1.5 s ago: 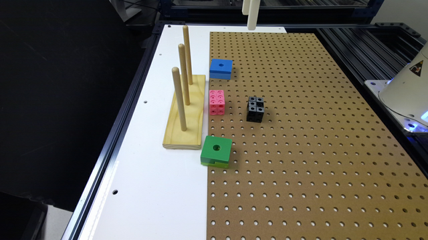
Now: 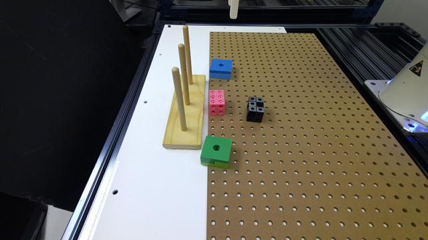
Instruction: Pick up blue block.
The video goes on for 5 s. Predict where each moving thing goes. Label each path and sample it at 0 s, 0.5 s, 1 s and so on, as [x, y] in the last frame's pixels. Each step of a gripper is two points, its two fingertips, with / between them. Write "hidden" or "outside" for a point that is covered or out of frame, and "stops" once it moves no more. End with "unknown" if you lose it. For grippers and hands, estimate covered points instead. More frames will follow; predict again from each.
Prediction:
blue square block: [221, 69] [221, 69] [221, 69] [221, 69] [221, 69] [221, 69] [221, 69] [222, 70] [222, 70] [222, 69] [223, 60]
robot gripper: [233, 18]/[230, 5] [230, 44]/[228, 29] [227, 55]/[225, 40] [224, 69]/[222, 53] [223, 71]/[221, 55] [223, 74]/[222, 59] [222, 78]/[222, 63] [220, 80]/[221, 65] [219, 81]/[220, 67] [219, 80]/[220, 66] [219, 72]/[220, 58]

